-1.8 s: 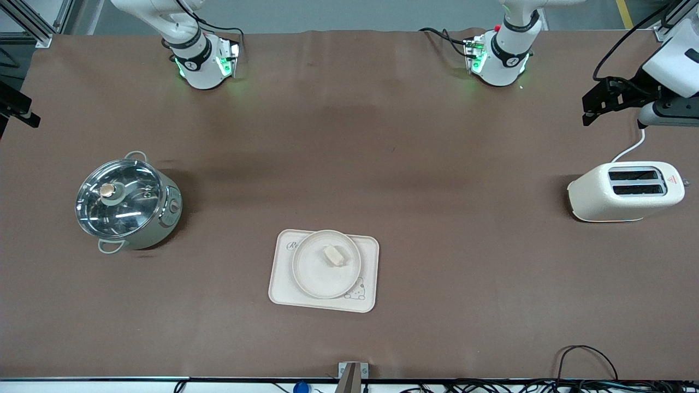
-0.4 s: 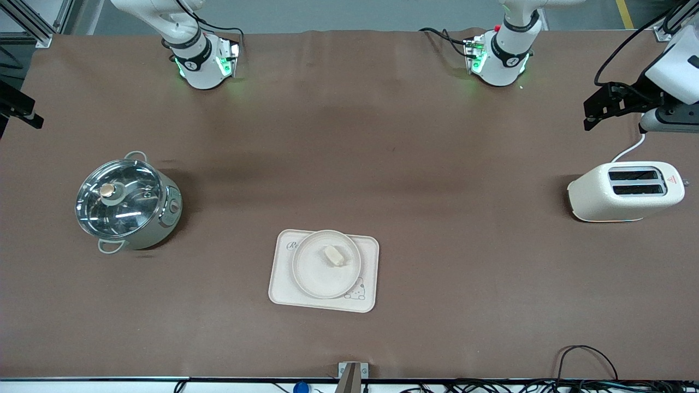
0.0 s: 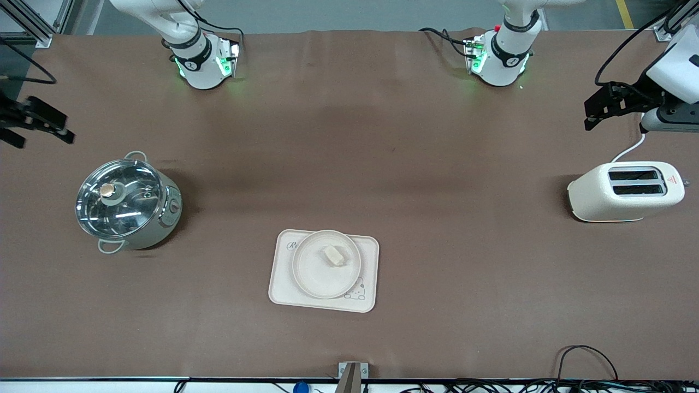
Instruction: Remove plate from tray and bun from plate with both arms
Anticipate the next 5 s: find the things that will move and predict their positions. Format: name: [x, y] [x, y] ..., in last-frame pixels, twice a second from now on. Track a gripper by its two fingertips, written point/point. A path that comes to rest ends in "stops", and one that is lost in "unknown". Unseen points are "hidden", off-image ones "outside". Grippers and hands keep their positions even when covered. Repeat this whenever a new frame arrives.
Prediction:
robot's right gripper: [27, 145]/[72, 141] [119, 180]/[154, 179] [212, 210]/[241, 213] [255, 232]/[281, 237] [274, 243]/[298, 247] [284, 249]/[301, 252] [294, 252]/[305, 254] [300, 255]/[301, 255] [299, 257]/[300, 257] [300, 259]/[301, 259] [301, 247]/[302, 247]

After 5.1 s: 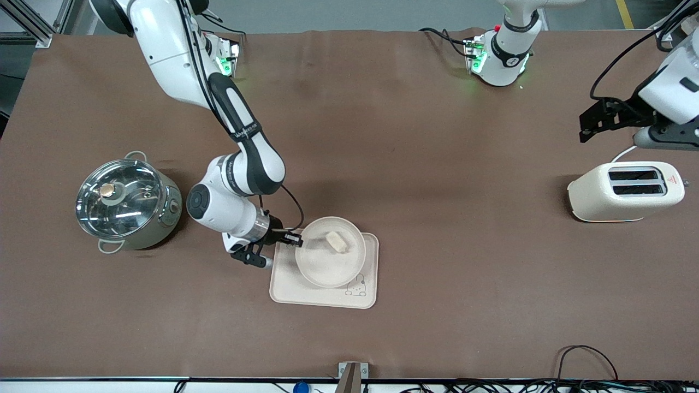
round cream plate: [330, 252] [334, 237] [331, 218] [327, 204] [327, 197] stops
small white bun: [337, 241] [341, 227] [336, 209] [330, 194] [330, 187] stops
robot's left gripper: [583, 139]/[632, 142] [550, 162]/[593, 168] [500, 162]/[542, 162] [477, 165]/[518, 163] [433, 173]/[470, 166] [400, 184]/[433, 173] [369, 186]/[399, 172] [347, 184]/[374, 169] [330, 190]/[352, 173] [319, 189]/[338, 173] [324, 192]/[337, 180]
robot's right gripper: [299, 244]/[300, 244] [303, 229]/[304, 229] [302, 213]/[303, 213] [295, 197]/[296, 197] [297, 193]/[298, 193] [297, 191]/[298, 191] [295, 191]/[299, 191] [289, 193]/[302, 193] [271, 203]/[286, 204] [237, 216]/[258, 215] [201, 221]/[223, 216]

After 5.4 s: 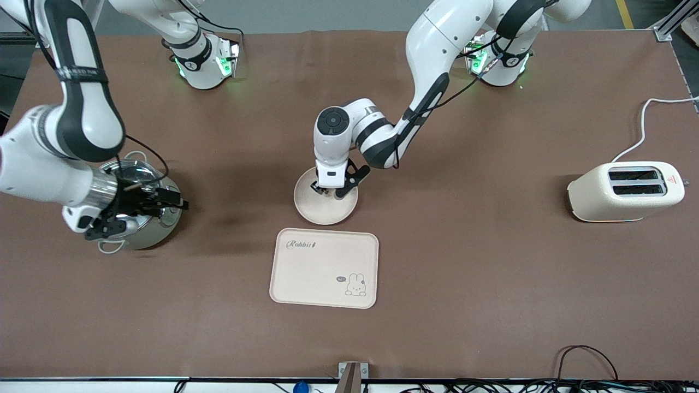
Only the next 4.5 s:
small white bun: [331, 186] [331, 186] [364, 206] [433, 233] [475, 247] [482, 249] [489, 251] stops
robot's left gripper: [324, 192]/[334, 183] [324, 194]/[332, 188] [350, 207]/[356, 202] [427, 238]/[434, 232] [484, 260]/[490, 254] [489, 258]/[495, 252] [483, 259]/[497, 245] [491, 258]/[517, 238] [532, 233]/[568, 217] [565, 181]/[612, 172]
robot's right gripper: [161, 213]/[187, 206] [97, 193]/[131, 187] [50, 172]/[93, 171] [41, 144]/[85, 147] [39, 141]/[83, 144] [20, 146]/[63, 152] stops

